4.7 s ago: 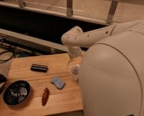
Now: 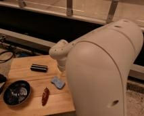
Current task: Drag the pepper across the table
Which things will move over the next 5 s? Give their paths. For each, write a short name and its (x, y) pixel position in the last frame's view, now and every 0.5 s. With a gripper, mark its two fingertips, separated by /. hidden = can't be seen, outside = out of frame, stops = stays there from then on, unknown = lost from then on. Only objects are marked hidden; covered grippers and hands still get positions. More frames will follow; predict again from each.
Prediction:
robot's right gripper: (60, 78)/(73, 68) (60, 81)/(72, 71) (58, 83)/(70, 73) (49, 79)/(61, 68) (44, 79)/(55, 68) (42, 87)/(54, 76) (42, 90)/(53, 78) (42, 91)/(53, 79) (41, 92)/(52, 80) (40, 93)/(51, 82) (38, 97)/(50, 85)

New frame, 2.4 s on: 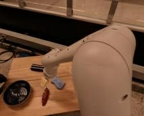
dark red pepper: (45, 97) (45, 97) (45, 97) (45, 97) (45, 97) (45, 97) (45, 97) (47, 96) (50, 96) (52, 96) (54, 96)
robot's right gripper: (43, 87)/(54, 75) (42, 89)/(54, 78) (42, 90)/(53, 79) (42, 91)/(53, 80) (40, 93)/(52, 81) (38, 97)/(50, 85) (38, 98)/(50, 86) (40, 96)/(47, 89) (44, 93)/(44, 92) stops

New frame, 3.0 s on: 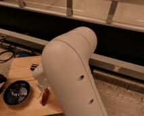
dark red pepper: (45, 97) (47, 96) (50, 96) (52, 96) (54, 96) (56, 96) (59, 96) (61, 96) (63, 96) (65, 96) (68, 95)
robot's right gripper: (38, 98)/(50, 86) (40, 96)/(47, 89) (44, 93)/(44, 92) (44, 92)/(45, 92) (44, 93)/(45, 92) (40, 93)/(48, 86) (44, 89)/(47, 86) (47, 90)/(54, 84) (56, 96)/(67, 85) (58, 99)/(65, 85) (59, 101)/(66, 88)

